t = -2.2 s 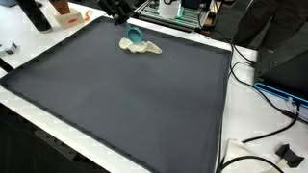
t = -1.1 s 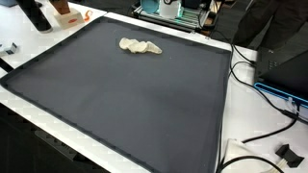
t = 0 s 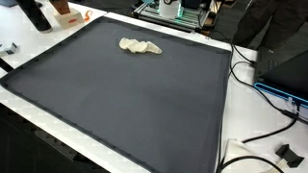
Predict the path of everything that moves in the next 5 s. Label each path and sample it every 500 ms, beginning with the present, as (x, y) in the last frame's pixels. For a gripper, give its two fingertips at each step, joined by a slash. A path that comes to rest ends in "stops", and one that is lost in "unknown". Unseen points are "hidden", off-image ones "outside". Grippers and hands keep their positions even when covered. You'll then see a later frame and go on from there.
teal measuring scoop: (148, 0) (146, 2) (144, 4) (146, 13) (147, 22) (150, 21) (149, 25) (147, 31) (145, 37) (144, 39) (144, 41)
gripper: outside outside outside (138, 2)/(141, 2) (138, 13)/(143, 10) (141, 14)/(146, 7) (138, 22)/(142, 15) (138, 27)/(140, 20) (136, 33)/(139, 27) (136, 36)/(138, 31) (135, 38)/(137, 33)

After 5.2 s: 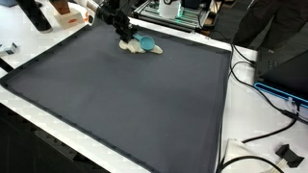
teal measuring scoop: (143, 41) (143, 42) (143, 42) (143, 41) (143, 38) (144, 31) (144, 21) (143, 7) (143, 2) (142, 1) (135, 0)
gripper: (135, 38)/(136, 33) (134, 38)/(136, 34) (134, 38)/(137, 34) (134, 36)/(137, 33) (134, 35)/(138, 33) (134, 28)/(140, 26) (134, 9)/(140, 6) outside outside outside outside

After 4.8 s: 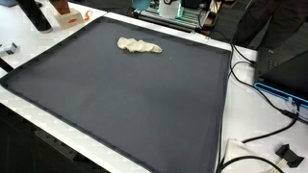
teal measuring scoop: (141, 0) (128, 0) hidden hidden hidden hidden (113, 7) (116, 16) (120, 23) (125, 27) (131, 30)
gripper: outside outside outside outside outside outside/(121, 4) outside/(123, 10) (120, 7)/(128, 18) (123, 14)/(132, 23) (125, 15)/(136, 23) (132, 16)/(144, 21)

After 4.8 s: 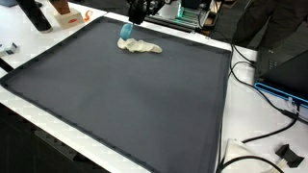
teal measuring scoop: (128, 29) (136, 31) (141, 31) (144, 29) (149, 26) (147, 28) (144, 30) (140, 32) (137, 33) (134, 34) (134, 33)
gripper: (129, 16)/(140, 22) (136, 17)/(148, 20) (137, 16)/(149, 16) (137, 15)/(149, 13) (142, 15)/(151, 11) (140, 15)/(148, 9) (138, 21)/(144, 14) (134, 24)/(139, 18) (131, 24)/(135, 19) (128, 25)/(132, 21) (128, 23)/(133, 21)

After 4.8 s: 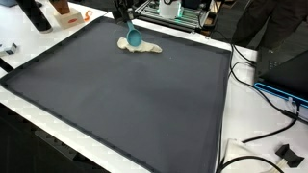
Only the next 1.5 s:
teal measuring scoop: (133, 34) (136, 31) (140, 21) (143, 10)
gripper: (127, 24)/(132, 21) (130, 20)/(136, 20) (131, 9)/(138, 11) outside

